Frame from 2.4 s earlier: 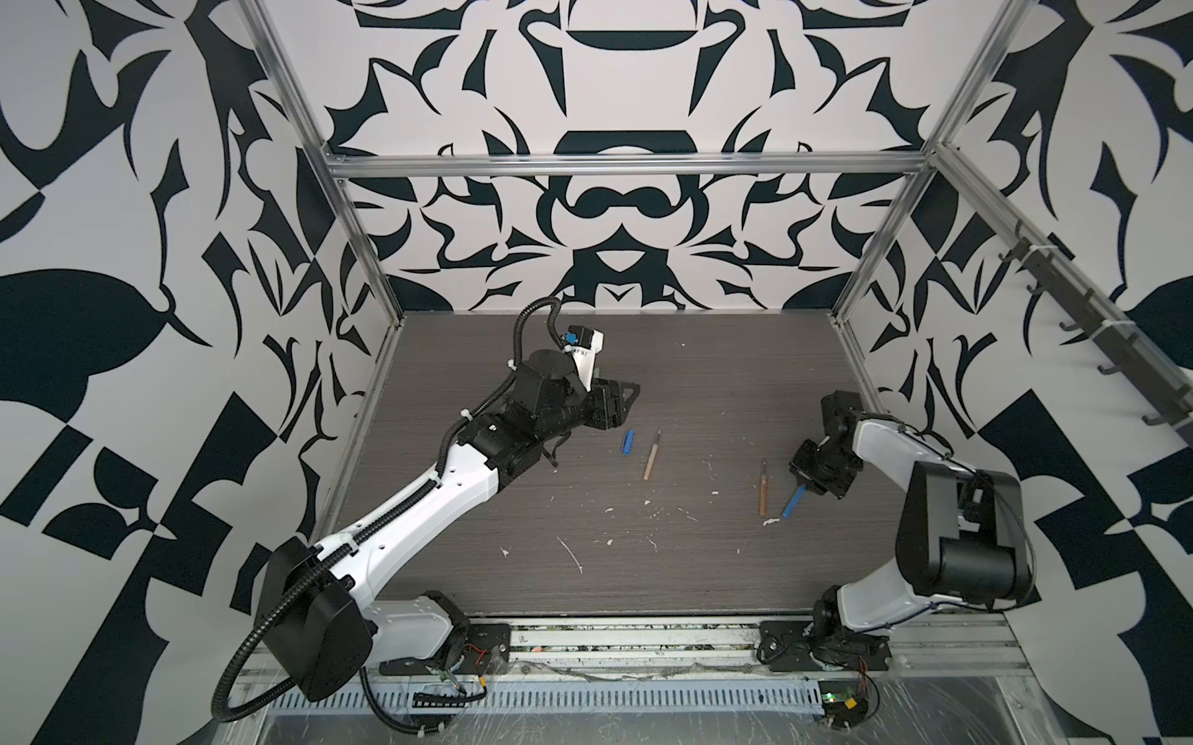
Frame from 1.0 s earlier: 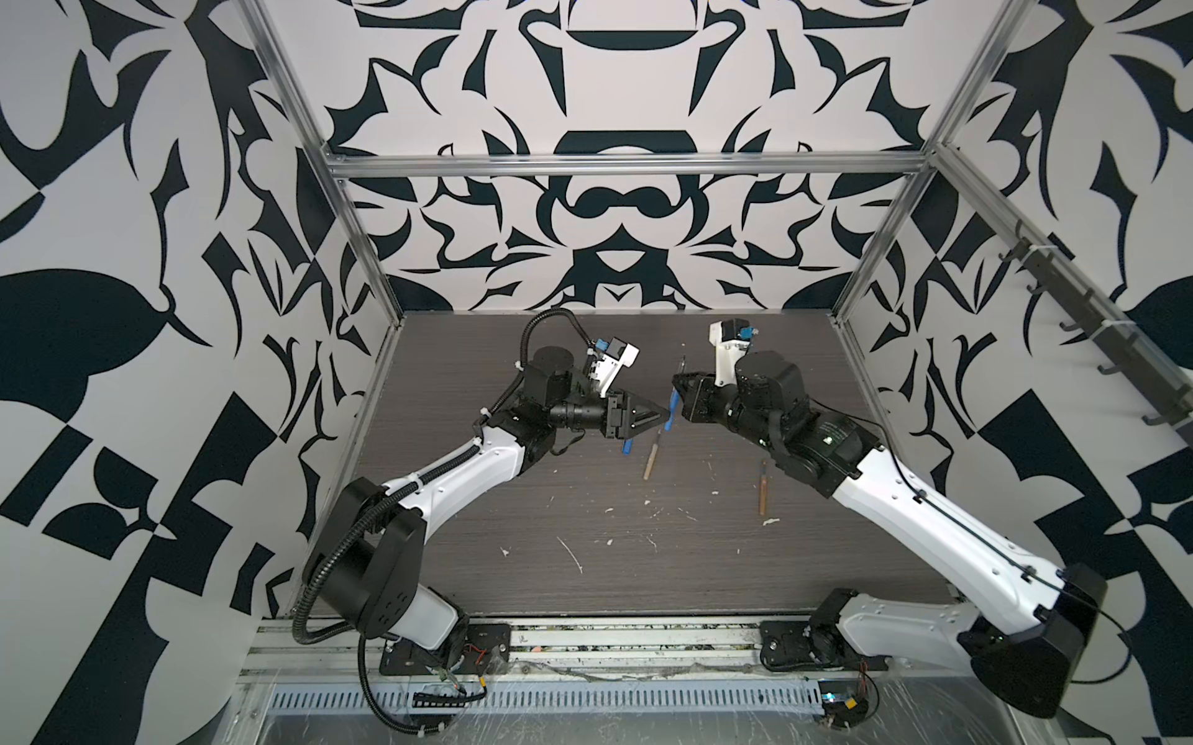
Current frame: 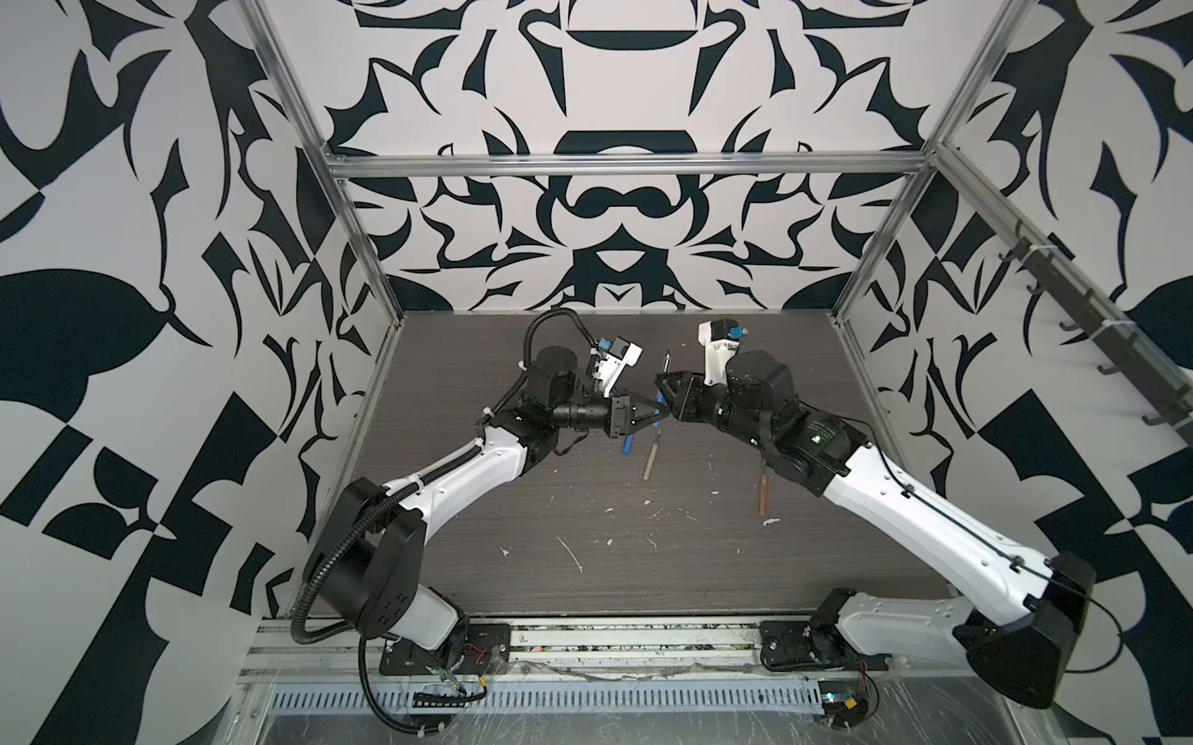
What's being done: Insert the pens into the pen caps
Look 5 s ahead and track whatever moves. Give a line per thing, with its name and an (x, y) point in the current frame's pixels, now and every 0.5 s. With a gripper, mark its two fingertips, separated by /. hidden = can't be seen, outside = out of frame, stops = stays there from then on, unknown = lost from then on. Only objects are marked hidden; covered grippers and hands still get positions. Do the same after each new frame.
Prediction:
blue pen: (662, 391) (628, 369) (600, 353) (595, 349) (596, 350) (599, 352) (600, 354) (603, 356) (617, 365) (629, 372) (641, 380)
blue pen cap: (628, 443) (628, 443) (628, 443) (628, 443) (628, 443) (628, 443) (628, 441) (636, 431) (658, 382) (651, 356) (643, 330)
robot's left gripper: (665, 408)/(667, 409) (629, 389)/(632, 392) (603, 369)/(607, 372) (602, 368)/(606, 370) (606, 371)/(610, 373) (607, 372)/(611, 375) (607, 372)/(611, 375) (608, 373)/(612, 376) (623, 386)/(626, 389) (639, 399)/(643, 402) (644, 404)/(647, 407)
robot's right gripper: (657, 378)/(668, 380) (685, 375)/(693, 377) (646, 416)/(653, 417) (626, 429)/(637, 430) (627, 434)/(637, 436) (627, 438)/(634, 439) (624, 435)/(631, 437) (634, 436)/(639, 437) (655, 374)/(659, 374) (647, 326)/(651, 325) (640, 322)/(645, 320)

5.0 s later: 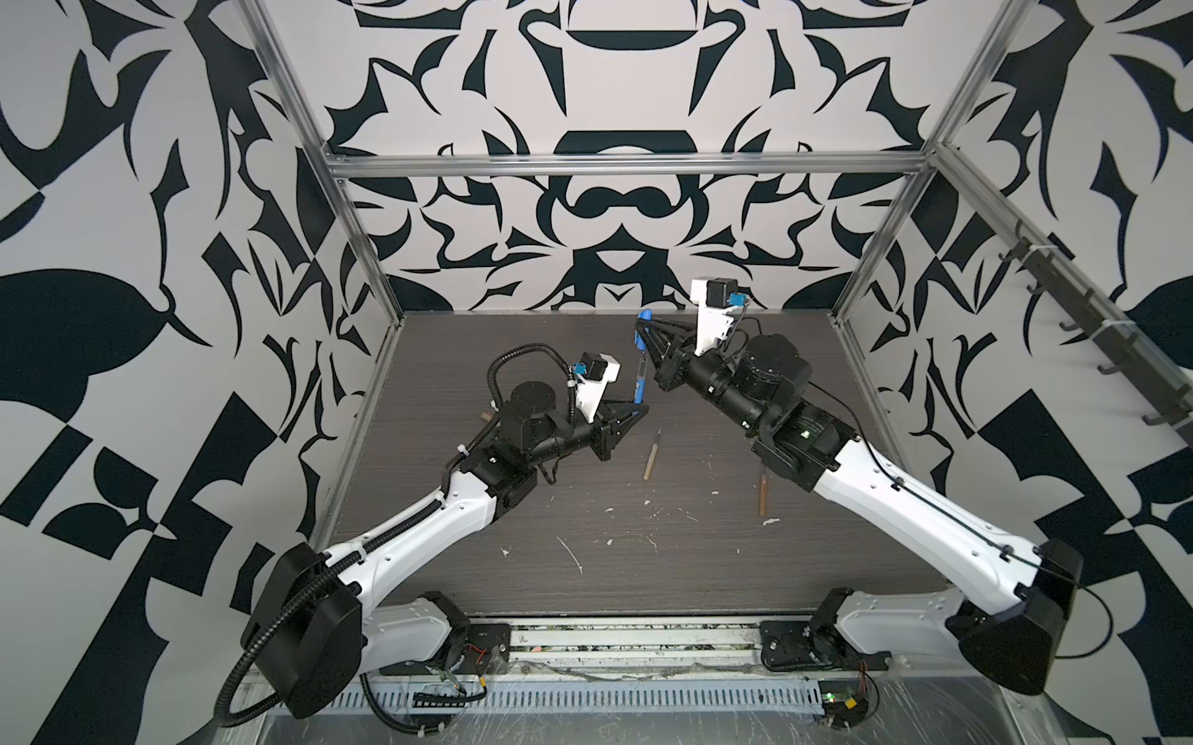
blue pen cap: (643, 330) (645, 336) (643, 345) (641, 362) (637, 370) (630, 354) (631, 356) (632, 358) (638, 365) (645, 358) (656, 363)
robot's right gripper: (640, 322)/(645, 320) (642, 327)/(646, 325) (639, 338)/(644, 336) (641, 350)/(645, 349) (633, 370)/(639, 367) (638, 395)/(649, 390) (631, 338)/(645, 330) (623, 339)/(626, 337) (629, 350)/(633, 348) (639, 340)/(642, 339) (650, 350)/(653, 349)

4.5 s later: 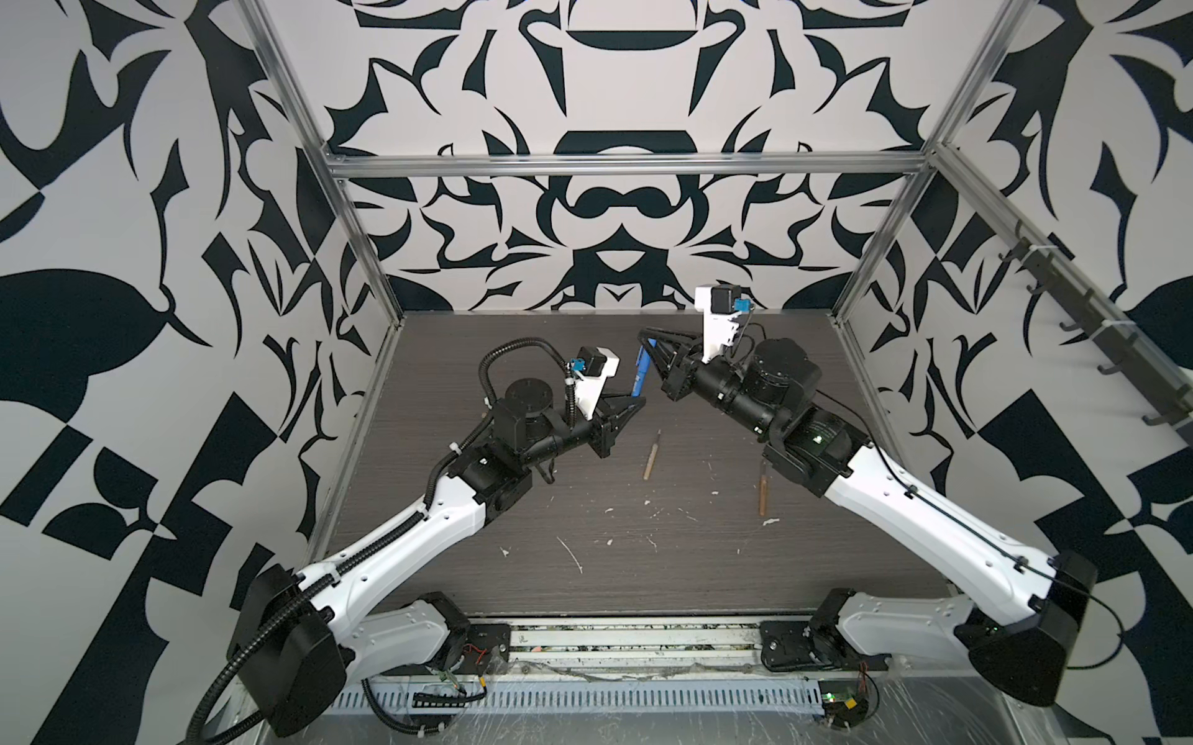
blue pen: (641, 374) (651, 378) (652, 378) (621, 397) (624, 386) (628, 376) (629, 374) (624, 392) stops
blue pen cap: (645, 358) (656, 363) (658, 363) (626, 382) (628, 373) (631, 364) (632, 359) hidden hidden (628, 384) (628, 384)
robot's left gripper: (637, 390)/(640, 393) (645, 394)/(648, 397) (648, 394)/(651, 397) (616, 414)/(619, 417) (594, 402)/(598, 404) (622, 396)/(626, 397) (619, 407)/(623, 406) (616, 410)/(621, 409) (613, 411)/(621, 410) (572, 366)/(591, 363) (492, 388)/(510, 378)
robot's right gripper: (639, 340)/(642, 339) (650, 350)/(653, 349) (653, 351)/(657, 350) (627, 364)/(634, 362) (668, 392)/(680, 388) (712, 444)/(727, 443) (723, 452)/(738, 451) (724, 456)/(739, 455) (726, 457)/(741, 456) (722, 459)/(737, 457) (709, 463)/(726, 461)

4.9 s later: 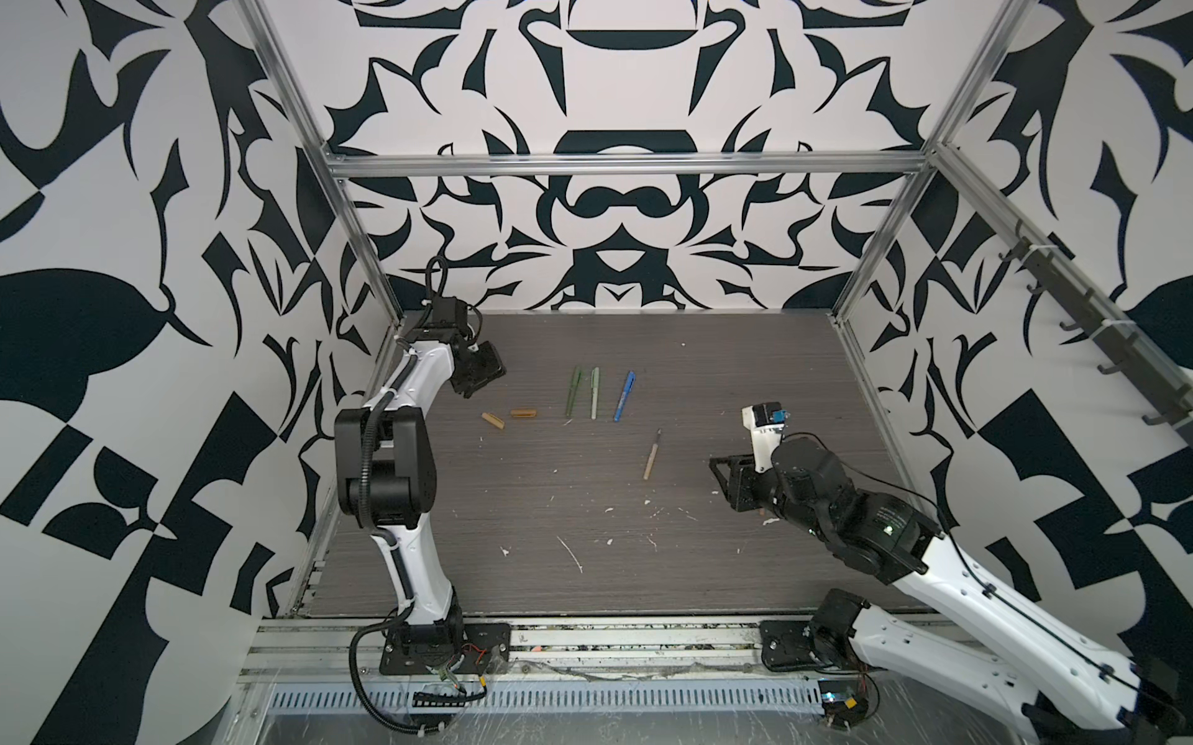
tan pen cap: (492, 421) (492, 421) (492, 427) (490, 438) (490, 439) (492, 438) (497, 436) (520, 440) (586, 451) (613, 455) (613, 456)
robot's left gripper: (488, 383)/(506, 373) (493, 402)/(511, 394) (484, 420)/(503, 413) (485, 447)/(504, 440) (479, 437)/(495, 435) (487, 442)/(497, 441) (493, 439)/(501, 439) (514, 446)/(522, 446) (591, 454)/(598, 455) (605, 457)/(623, 460) (585, 372)/(611, 376)
robot's right gripper: (711, 462)/(727, 460) (708, 470)/(725, 467) (712, 472)/(730, 470) (712, 476)/(730, 473) (710, 478)/(727, 475) (710, 477)/(726, 475) (708, 477)/(724, 475) (706, 476)/(722, 474) (707, 478)/(723, 477) (709, 471)/(726, 472) (676, 446)/(692, 448)

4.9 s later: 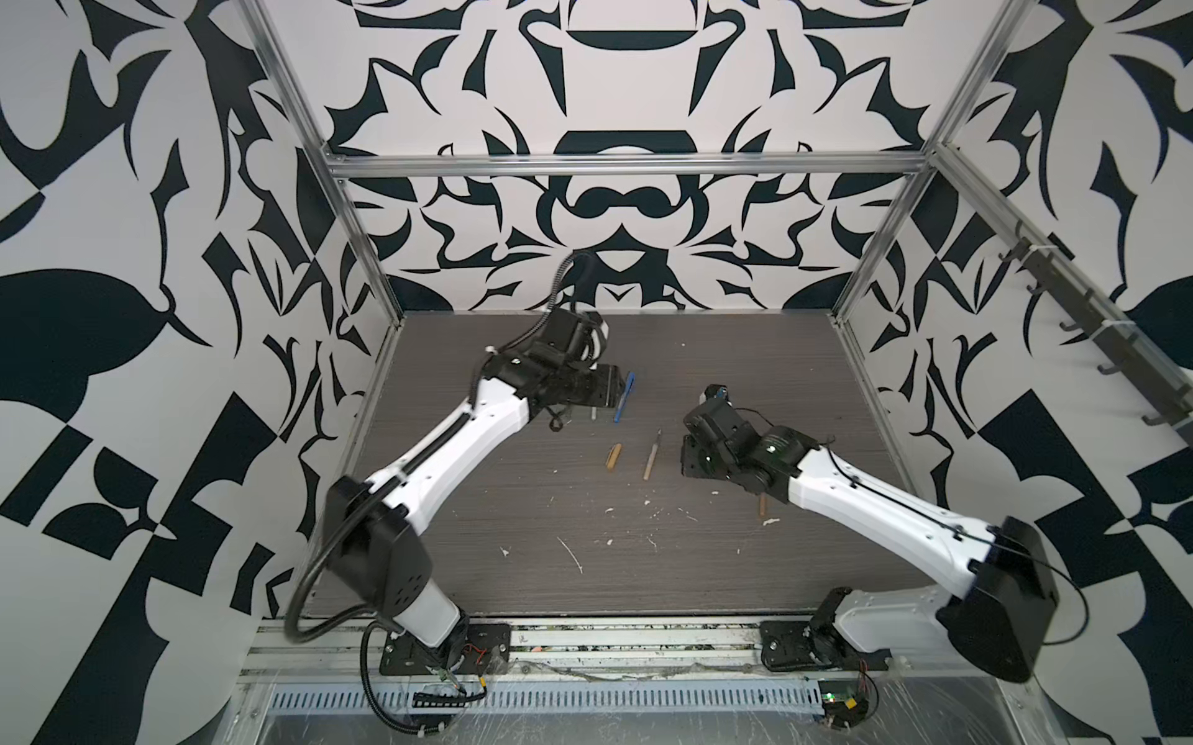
beige pen: (651, 458) (651, 458) (651, 458) (657, 458) (661, 451) (659, 415) (649, 408) (643, 404) (627, 382) (599, 370) (591, 369)
robot's left gripper: (596, 385)/(621, 388) (595, 388)/(620, 397) (579, 379)/(606, 391) (580, 379)/(607, 391) (583, 384)/(609, 394) (624, 414)/(642, 427) (638, 425)/(648, 432) (644, 428)/(647, 430) (632, 413)/(635, 415) (591, 397)/(595, 399) (598, 391)/(602, 395)
robot's right gripper: (685, 451)/(702, 453) (651, 436)/(664, 438) (649, 443)/(661, 445) (656, 442)/(664, 444) (662, 438)/(666, 439) (662, 389)/(665, 389) (649, 390)/(653, 390) (642, 386)/(645, 386) (643, 396)/(653, 397) (647, 435)/(648, 435) (612, 439)/(622, 442)

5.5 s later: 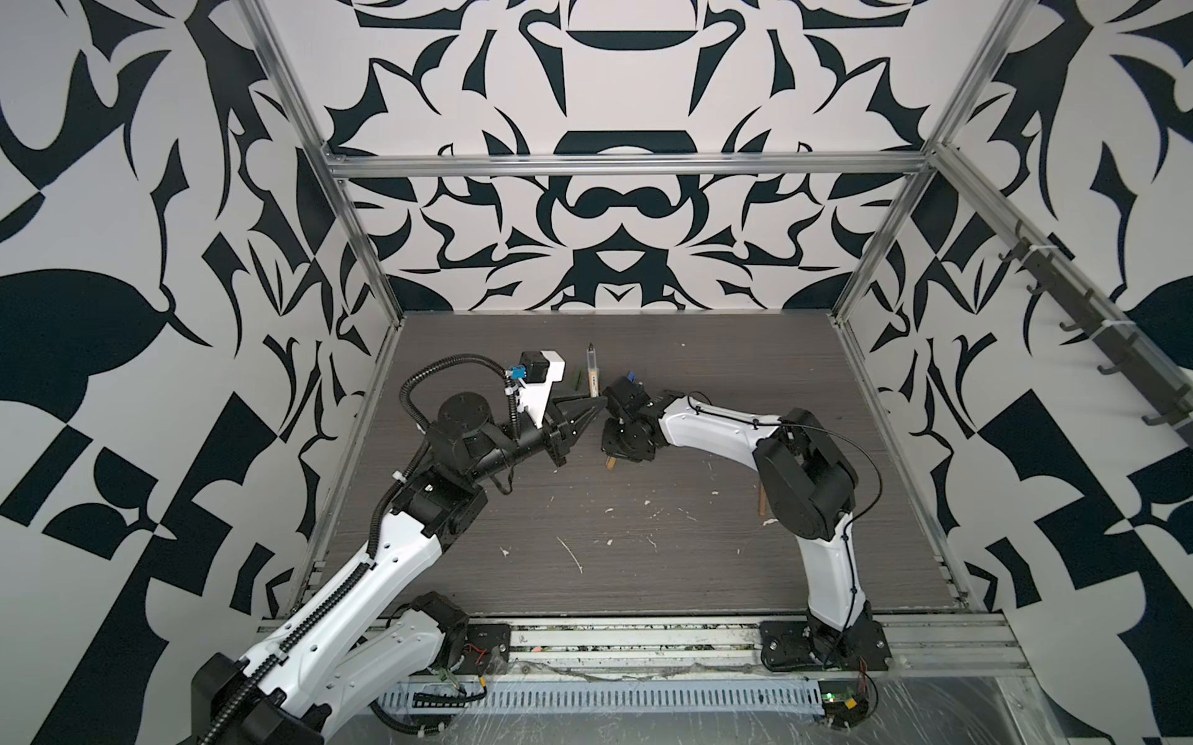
beige pen: (593, 372) (593, 372) (595, 372) (595, 372) (597, 373) (608, 378) (618, 387) (628, 397) (628, 397) (628, 400) (627, 407)
tan pen cap: (613, 456) (615, 456) (615, 456) (614, 455) (629, 447) (664, 405) (649, 379) (634, 354) (633, 355) (632, 365) (631, 382)
robot's left gripper: (601, 395)/(604, 398) (601, 395)/(605, 398) (602, 396)/(605, 399) (602, 396)/(605, 399) (603, 396)/(606, 399) (620, 408)/(623, 412) (630, 421)/(632, 424) stops
robot's right gripper: (613, 448)/(622, 450) (614, 449)/(621, 451) (613, 449)/(620, 451) (610, 448)/(616, 449) (620, 441)/(624, 441) (679, 383)/(683, 384) (660, 340)/(664, 338) (631, 340)/(636, 338) (633, 337)/(638, 335) (628, 351)/(633, 348) (629, 369)/(634, 366)

